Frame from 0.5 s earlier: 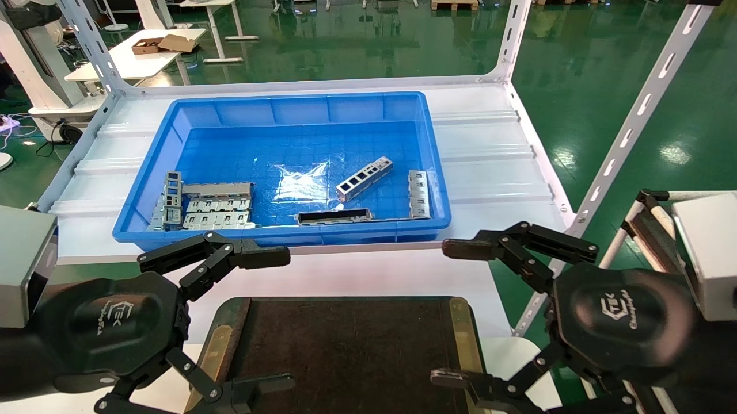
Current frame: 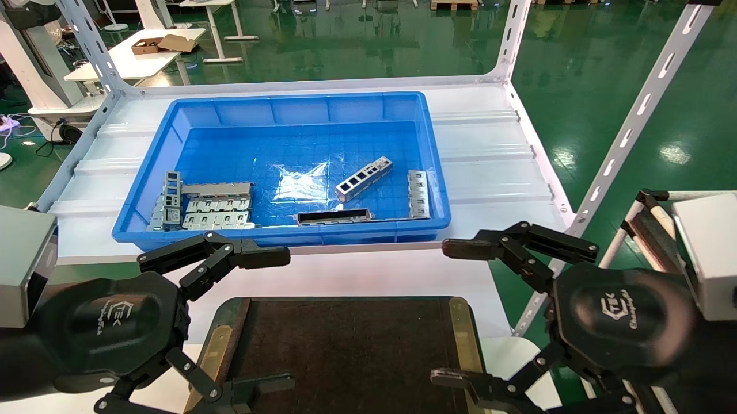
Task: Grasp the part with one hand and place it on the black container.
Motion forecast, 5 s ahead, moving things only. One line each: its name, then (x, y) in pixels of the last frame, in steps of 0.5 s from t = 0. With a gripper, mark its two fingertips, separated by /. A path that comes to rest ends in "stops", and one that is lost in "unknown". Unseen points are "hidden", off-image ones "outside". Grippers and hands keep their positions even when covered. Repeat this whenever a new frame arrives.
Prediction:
slotted metal bracket: (365, 179) (365, 179) (365, 179) (365, 179) (365, 179) (365, 179) (365, 179) (365, 180) (367, 181) (367, 172) (367, 146)
robot's left gripper: (275, 372)/(274, 270) (275, 373)/(274, 270) (287, 347)/(280, 255) (342, 247)/(317, 190) (382, 180)/(350, 145) (392, 181)/(361, 152) (381, 186)/(349, 162) (378, 189)/(349, 168) (375, 184)/(355, 171) (368, 174)/(359, 168) (364, 140)/(356, 137)
robot's right gripper: (442, 377)/(442, 246) (442, 377)/(442, 246) (442, 377)/(442, 246) (442, 377)/(442, 246) (442, 377)/(442, 246) (442, 377)/(442, 246) (442, 377)/(442, 247) (436, 368)/(437, 252) (423, 340)/(425, 270) (417, 314)/(418, 291) (417, 306)/(417, 299)

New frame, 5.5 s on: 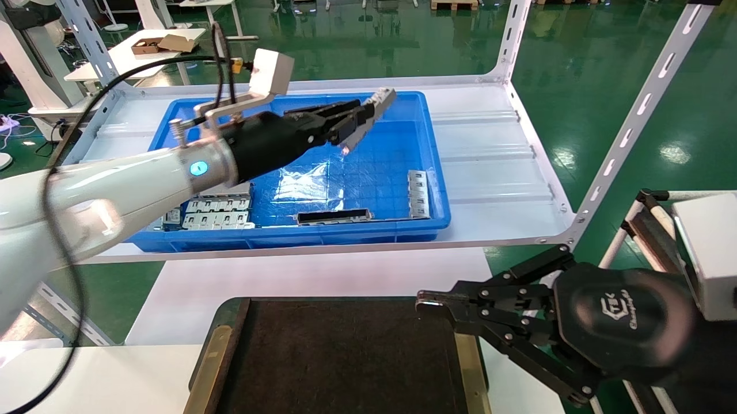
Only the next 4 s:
slotted metal bracket: (367, 121) (357, 192) (351, 284) (351, 377) (358, 351) (351, 343) (355, 346) stops
robot's left gripper: (364, 117)/(357, 114) (348, 181)/(342, 175) (342, 279)/(336, 272) (346, 356)/(340, 351) (350, 340)/(343, 339) (349, 334)/(342, 335) (352, 338)/(345, 338) (354, 342)/(346, 343) (359, 333)/(346, 334)

